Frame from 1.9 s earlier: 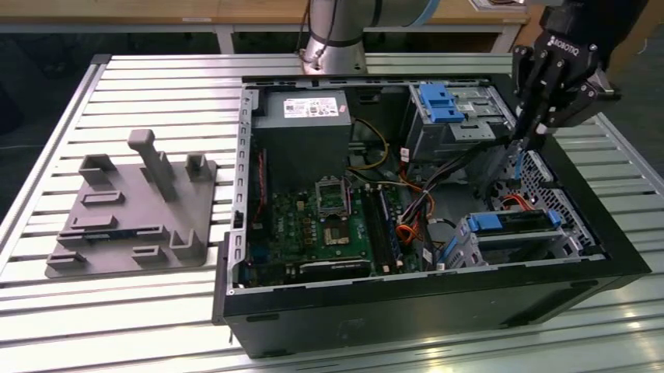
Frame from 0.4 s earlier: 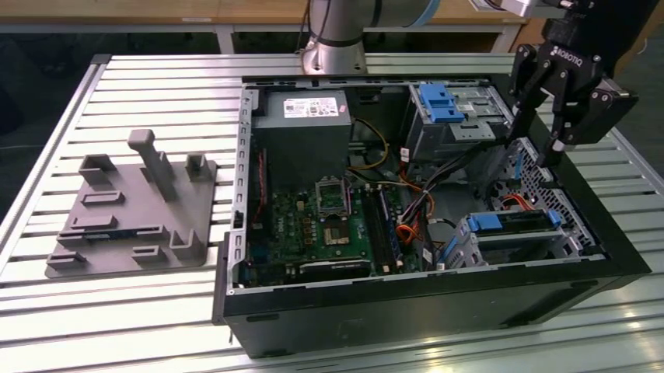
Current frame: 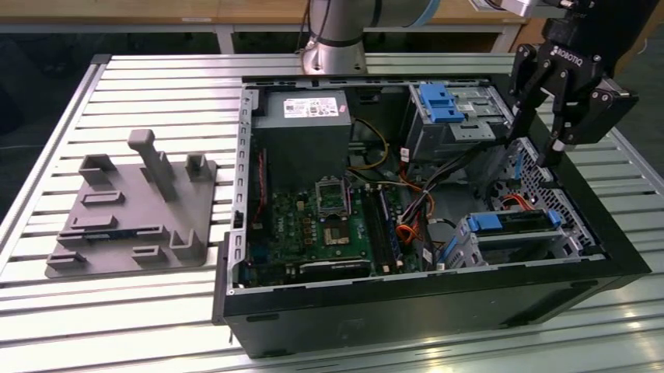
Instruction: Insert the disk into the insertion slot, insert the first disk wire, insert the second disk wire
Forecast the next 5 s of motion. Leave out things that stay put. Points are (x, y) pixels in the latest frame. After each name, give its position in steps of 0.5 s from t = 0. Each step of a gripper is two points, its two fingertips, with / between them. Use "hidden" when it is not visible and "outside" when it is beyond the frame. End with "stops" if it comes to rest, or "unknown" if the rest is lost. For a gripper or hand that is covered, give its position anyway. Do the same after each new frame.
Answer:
gripper: (516, 140)/(543, 166) (516, 140)/(543, 166) (516, 140)/(543, 166) (516, 140)/(544, 166) (518, 137)/(546, 162) (519, 139)/(548, 164) (521, 142)/(550, 166) (522, 144)/(552, 169) (523, 145)/(554, 171) (521, 141)/(560, 173) (521, 140)/(562, 173)

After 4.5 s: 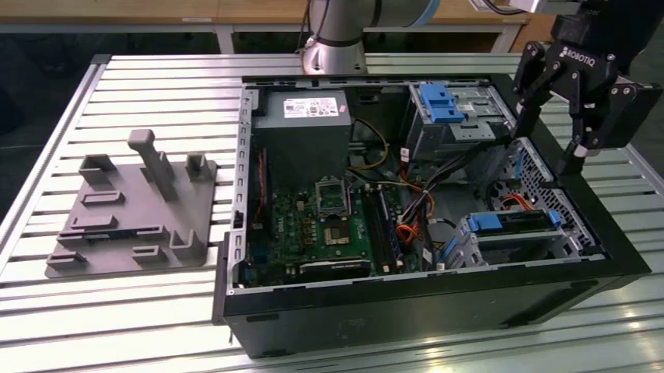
gripper: (521, 141)/(560, 173) (521, 140)/(562, 173) (523, 144)/(558, 173) (526, 150)/(551, 171) (527, 152)/(550, 171) (529, 155)/(548, 170) (529, 156)/(548, 171) (522, 159)/(540, 174) (518, 163)/(536, 178) (513, 166)/(531, 180) (508, 169)/(525, 183)

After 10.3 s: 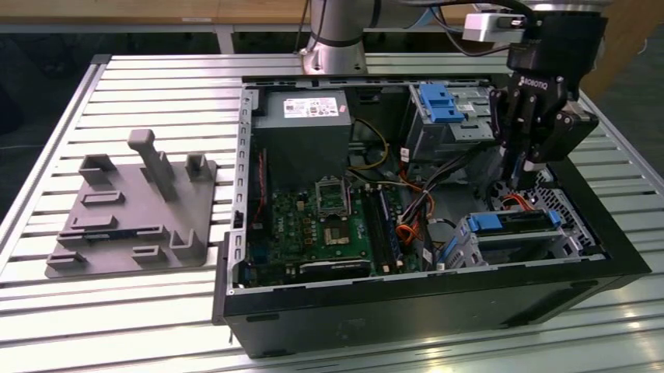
blue disk cable: (518, 167) (516, 168) (515, 169) (515, 170) (514, 171) (513, 173) (513, 174) (512, 175) stops
gripper: (506, 182)/(519, 190) (506, 182)/(519, 191) (509, 184)/(516, 189) (511, 186)/(513, 188) (511, 186)/(513, 188) (510, 188)/(512, 190) (512, 190)/(515, 192) (514, 193)/(516, 195) (509, 189)/(511, 192) stops

